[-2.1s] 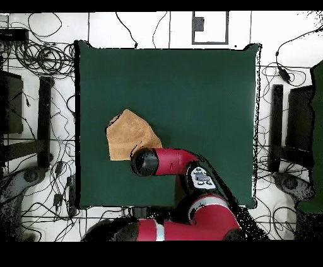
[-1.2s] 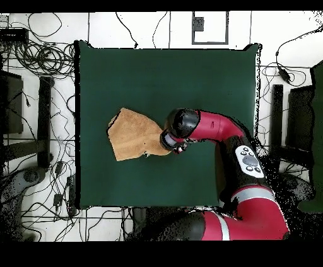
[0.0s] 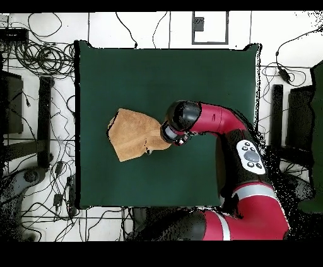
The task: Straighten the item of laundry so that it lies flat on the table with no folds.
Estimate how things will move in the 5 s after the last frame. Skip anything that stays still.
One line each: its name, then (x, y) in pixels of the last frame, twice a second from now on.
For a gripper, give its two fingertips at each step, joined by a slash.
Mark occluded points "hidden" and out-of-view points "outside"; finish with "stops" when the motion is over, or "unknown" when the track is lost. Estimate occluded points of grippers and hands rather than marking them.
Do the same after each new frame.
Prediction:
orange towel: (137, 135) (136, 135) (136, 135) stops
gripper: (173, 139)/(173, 139) (170, 147)/(170, 147) (170, 145)/(170, 145) (170, 143)/(170, 143) (168, 144)/(168, 144) (164, 143)/(164, 143) (164, 144)/(164, 144) (160, 146)/(160, 146) (160, 146)/(160, 146) (160, 147)/(160, 147) (163, 144)/(163, 144)

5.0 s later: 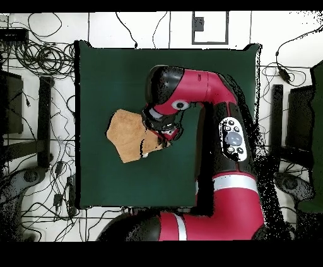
orange towel: (133, 136) (136, 134) (140, 133) (149, 132) (157, 132) (159, 132) (163, 130) (172, 126) (195, 103) (206, 85) (206, 84)
gripper: (163, 144)/(163, 144) (167, 138)/(167, 138) (173, 135)/(173, 135) (190, 132)/(190, 132) (200, 130)/(200, 130) (197, 133)/(197, 133) (202, 127)/(202, 127) (212, 107)/(212, 107) (230, 66)/(230, 66) (238, 42)/(238, 42) (238, 43)/(238, 43)

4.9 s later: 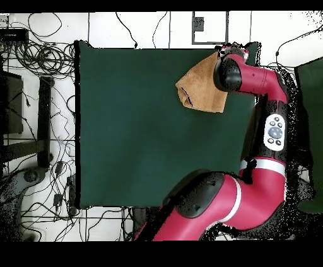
orange towel: (206, 84) (206, 84) (206, 84) (205, 84) (205, 85) (205, 85) (204, 85) (204, 85) (203, 86) stops
gripper: (237, 43)/(237, 43) (235, 44)/(235, 44) (225, 46)/(225, 46) (223, 51)/(223, 51) (222, 54)/(222, 54) (217, 54)/(217, 54) (214, 57)/(214, 57) (208, 64)/(208, 64) (204, 67)/(204, 67) (202, 68)/(202, 68) (195, 74)/(195, 74)

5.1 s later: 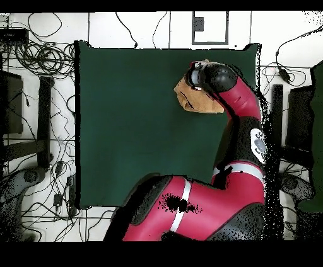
orange towel: (201, 88) (196, 90) (193, 91) (189, 92) (184, 93) (183, 94) (182, 94) (182, 94) (183, 93) (183, 92) (182, 91)
gripper: (194, 75)/(194, 75) (187, 80)/(187, 80) (182, 82)/(182, 82) (176, 84)/(176, 84) (165, 87)/(165, 87) (158, 87)/(158, 87) (156, 87)/(156, 87) (158, 85)/(158, 85) (155, 84)/(155, 84) (157, 81)/(157, 81) (157, 76)/(157, 76)

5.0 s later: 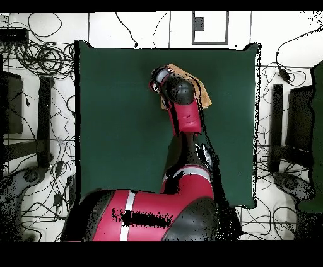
orange towel: (182, 91) (181, 91) (182, 91) (185, 93) (191, 97) (197, 102) (202, 103) (212, 102) (217, 99) (219, 99) (220, 99)
gripper: (156, 76)/(156, 76) (155, 73)/(148, 81) (154, 79)/(148, 87) (164, 83)/(159, 91) (172, 101)/(169, 110) (183, 114)/(181, 123) (199, 120)/(197, 130) (226, 117)/(228, 126) (239, 107)/(243, 116) (245, 108)/(245, 108) (252, 108)/(252, 108)

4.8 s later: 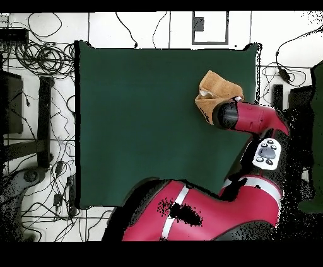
orange towel: (220, 99) (219, 99) (218, 99) (214, 100) (204, 101) (199, 99) stops
gripper: (248, 108)/(248, 108) (255, 108)/(255, 108) (254, 107)/(254, 107) (241, 118)/(241, 118) (227, 119)/(227, 119) (219, 121)/(219, 121) (214, 124)/(213, 125) (212, 121)/(209, 130) (217, 114)/(213, 122) (218, 111)/(215, 120) (218, 110)/(214, 119)

